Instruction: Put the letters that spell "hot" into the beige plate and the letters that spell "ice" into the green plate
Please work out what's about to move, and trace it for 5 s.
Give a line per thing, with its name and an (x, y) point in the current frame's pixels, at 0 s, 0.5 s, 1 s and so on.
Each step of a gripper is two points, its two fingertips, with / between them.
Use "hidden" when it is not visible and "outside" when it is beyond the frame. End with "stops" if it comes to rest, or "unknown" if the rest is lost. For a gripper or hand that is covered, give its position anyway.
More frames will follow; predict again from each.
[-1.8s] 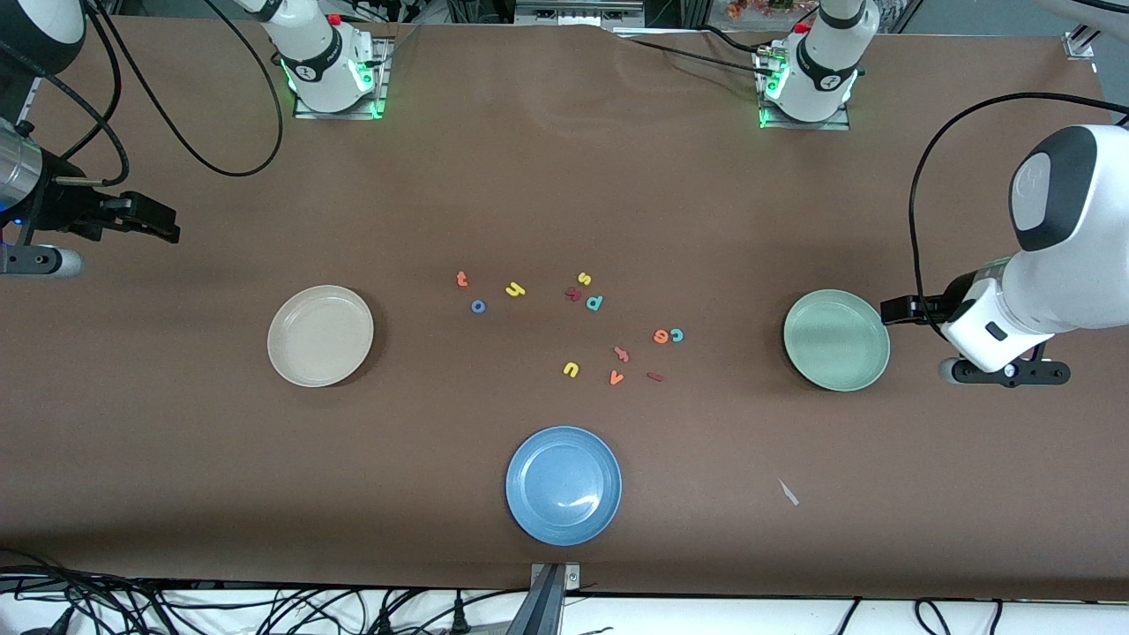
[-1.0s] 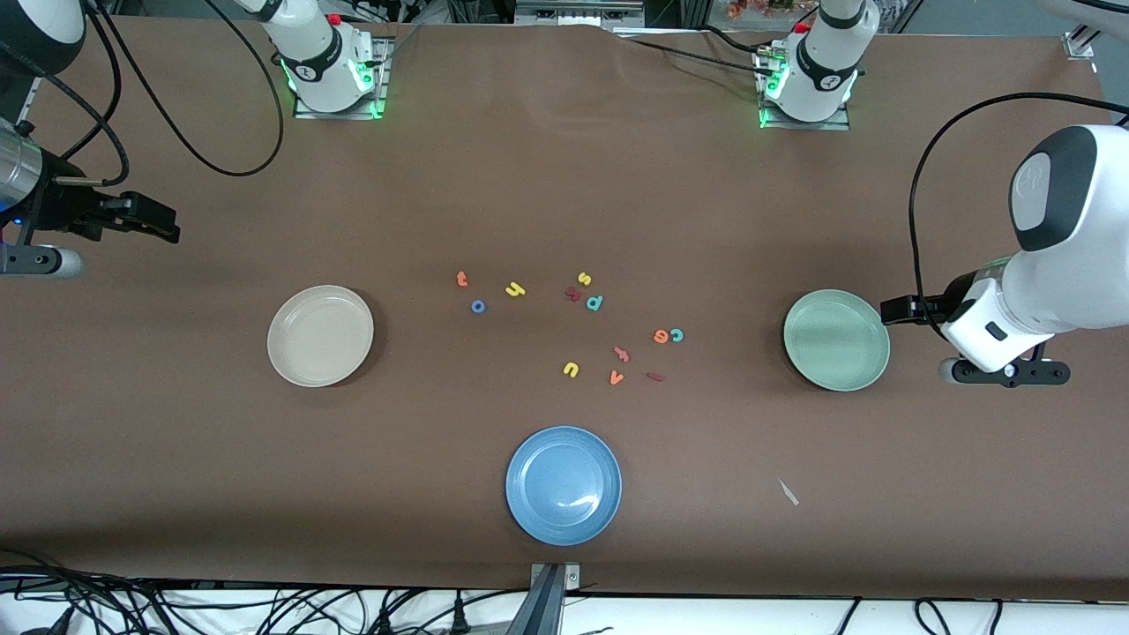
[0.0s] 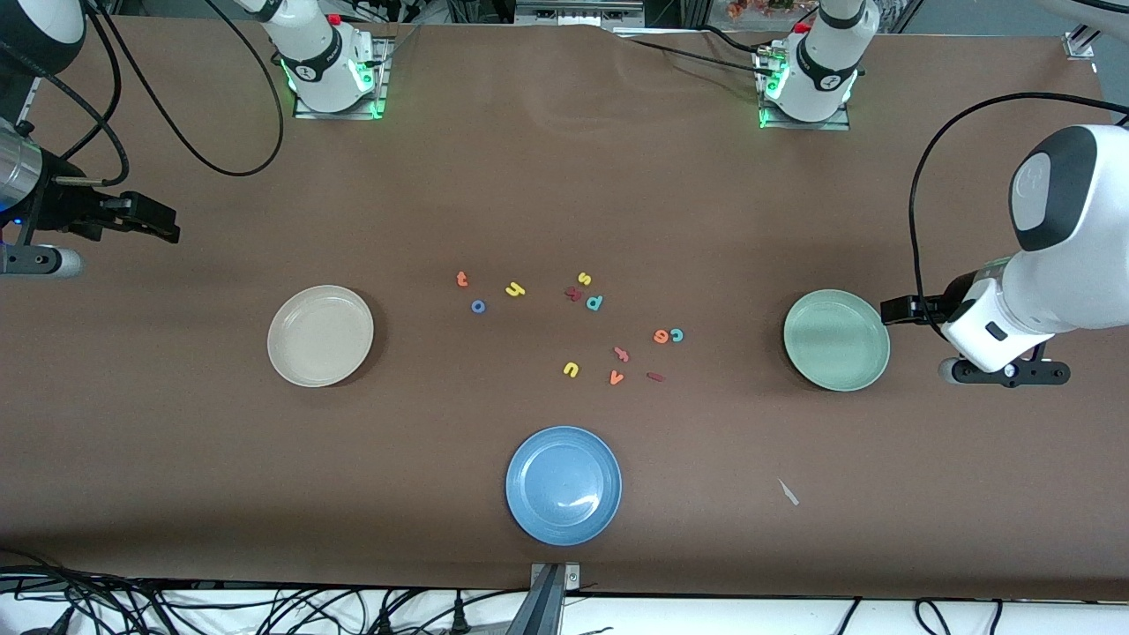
robot's left gripper: (886, 317)/(948, 316) (886, 317)/(948, 316) (888, 317)/(949, 316) (897, 318)/(958, 316) (929, 320)/(989, 315) (903, 322)/(964, 321) (866, 329)/(927, 330) (859, 337)/(919, 336) (852, 335)/(909, 336) (857, 328)/(913, 329) (863, 322)/(921, 324)

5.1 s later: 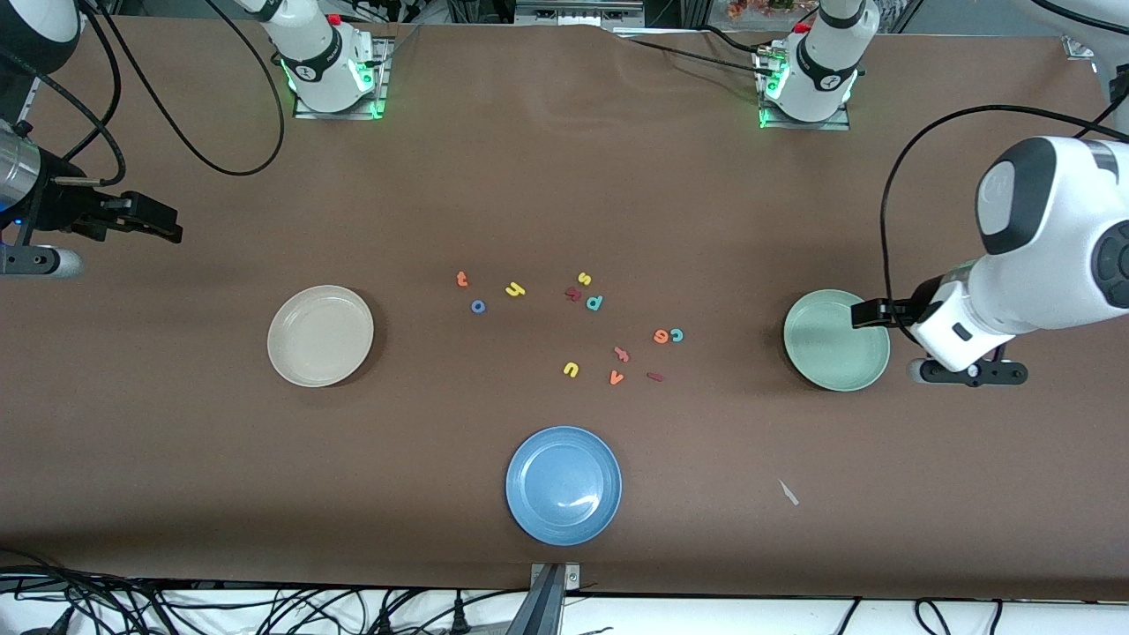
robot's left gripper: (856, 320)/(914, 321) (773, 325)/(826, 315) (721, 352)/(758, 323) (685, 351)/(710, 315) (670, 347)/(687, 316) (666, 345)/(678, 320) (668, 340)/(673, 330) (708, 335)/(716, 326) (806, 320)/(817, 314) (802, 325)/(826, 315) (769, 335)/(810, 312)
robot's right gripper: (109, 235)/(178, 236) (110, 235)/(178, 237) (109, 236)/(178, 237) (110, 237)/(178, 239) (140, 255)/(202, 256) (169, 265)/(228, 264) (229, 282)/(286, 276) (299, 289)/(355, 283) (323, 292)/(376, 283) (368, 296)/(419, 286) (406, 288)/(453, 281)

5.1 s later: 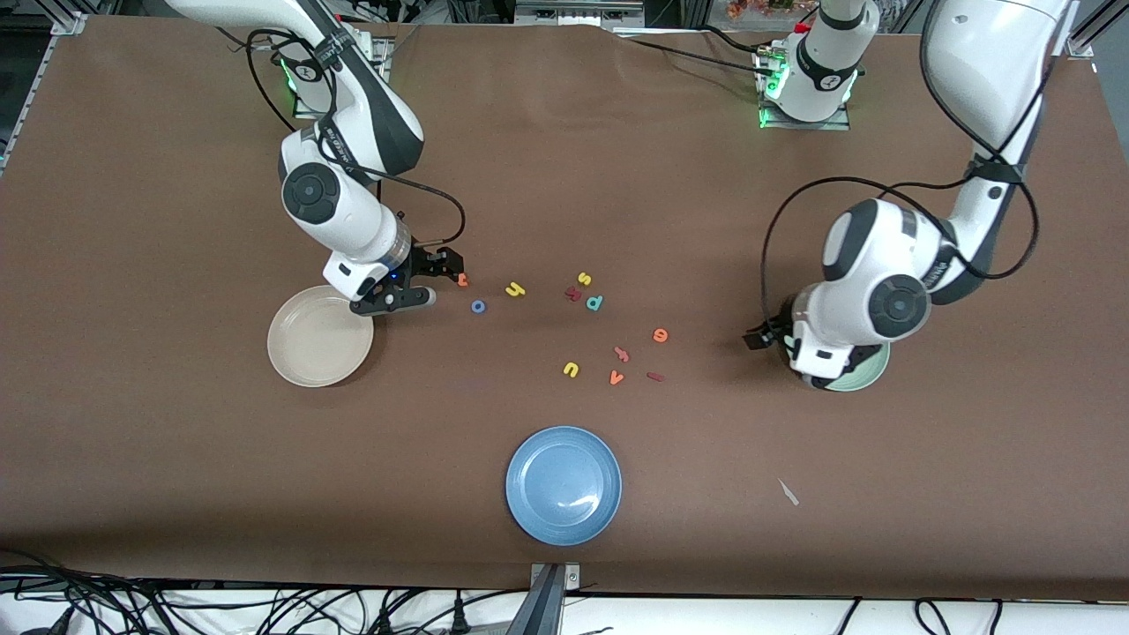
robot's left gripper: (751, 333)/(791, 307) (675, 343)/(701, 307) (649, 346)/(668, 308) (654, 350)/(668, 318) (651, 347)/(663, 318) (651, 340)/(655, 329) (686, 334)/(693, 324) (806, 312)/(817, 306) (846, 325)/(858, 320) (834, 334)/(866, 323) (773, 339)/(814, 311)
robot's right gripper: (407, 285)/(454, 278) (411, 273)/(454, 271) (431, 270)/(473, 269) (435, 273)/(474, 270) (441, 277)/(477, 273) (447, 282)/(476, 279) (451, 282)/(473, 280) (457, 283)/(466, 282) (433, 289)/(442, 288) (369, 290)/(379, 288) (307, 307)/(317, 304)

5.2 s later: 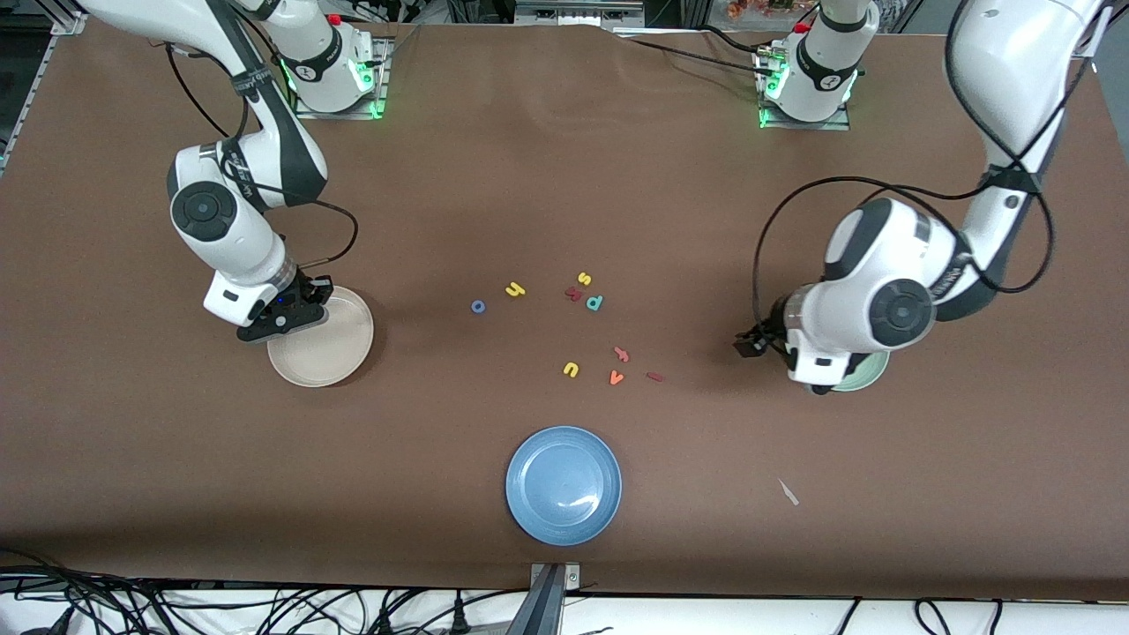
dark red letter i: (654, 376) (654, 376) (654, 376) (654, 376) hidden hidden hidden hidden hidden hidden (827, 323)
robot's left gripper: (737, 338)/(774, 305) (688, 369)/(712, 328) (663, 380)/(679, 338) (654, 393)/(668, 353) (647, 390)/(658, 356) (646, 390)/(655, 362) (649, 384)/(652, 374) (666, 373)/(667, 370) (748, 333)/(750, 331) (827, 317)/(831, 315) (832, 319)/(846, 313)
robot's right gripper: (303, 316)/(314, 313) (304, 319)/(333, 312) (373, 316)/(403, 315) (421, 314)/(451, 318) (454, 308)/(483, 314) (460, 304)/(488, 310) (460, 303)/(487, 310) (465, 306)/(485, 311) (469, 308)/(482, 311) (447, 316)/(460, 319) (358, 315)/(373, 316)

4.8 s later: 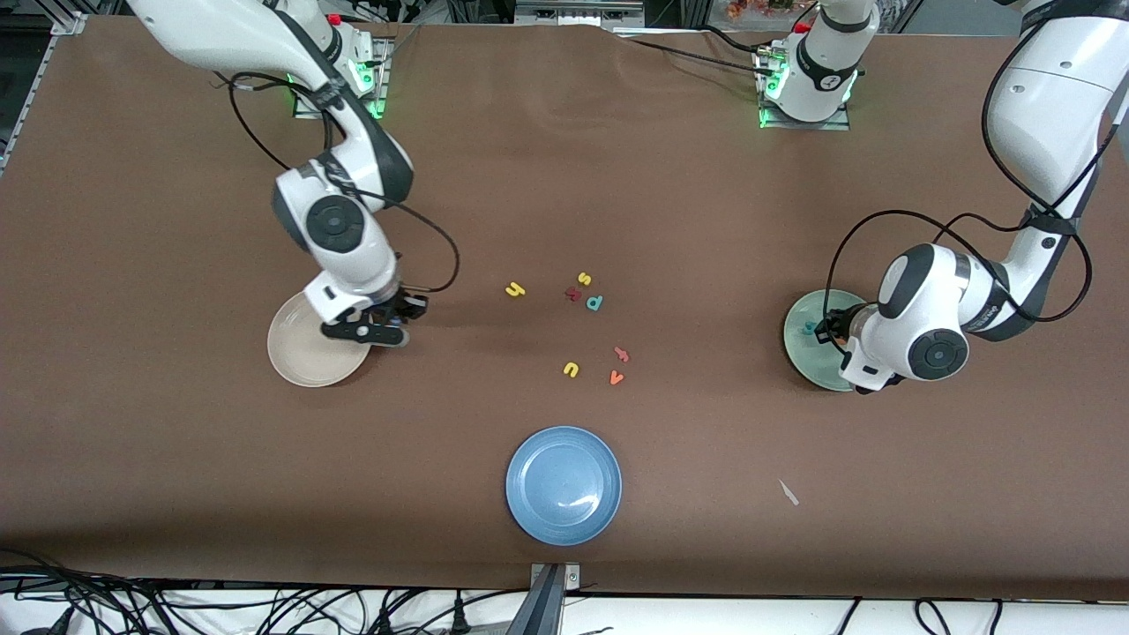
robot's left gripper: (828, 313)/(832, 311) (871, 309)/(911, 298) (925, 288)/(990, 277) (917, 277)/(983, 269) (971, 286)/(1034, 279) (972, 289)/(1035, 282) (980, 292)/(1043, 284) (986, 294)/(1048, 288) (979, 302)/(1041, 295) stops
robot's right gripper: (390, 318)/(405, 319) (312, 314)/(328, 314) (296, 311)/(327, 309) (307, 308)/(340, 308) (384, 302)/(415, 308) (453, 284)/(481, 295) (492, 277)/(518, 291) (500, 280)/(525, 294) stops

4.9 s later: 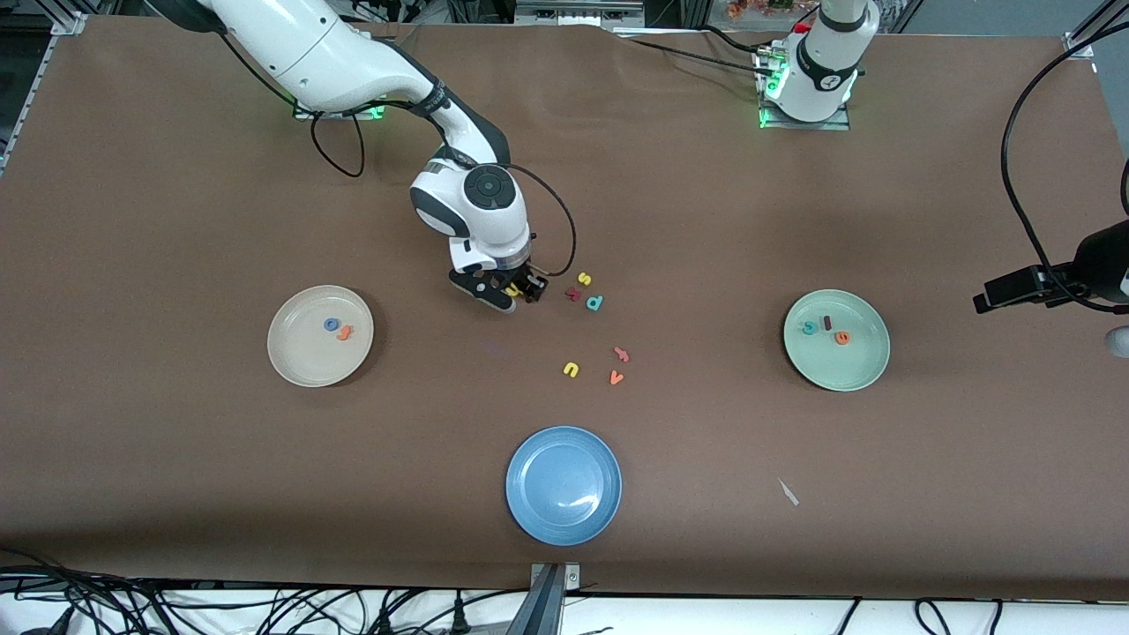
yellow letter h: (515, 289) (515, 289) (509, 296) (476, 312) hidden hidden hidden hidden (291, 335) stops
robot's right gripper: (505, 286)/(530, 299) (510, 291)/(525, 299) (509, 295)/(524, 302) (464, 310)/(480, 317) (410, 300)/(429, 305) (306, 302)/(327, 303) (259, 308)/(284, 307) (243, 306)/(298, 305) (231, 307)/(287, 307) (206, 284)/(266, 283) (133, 250)/(197, 245)

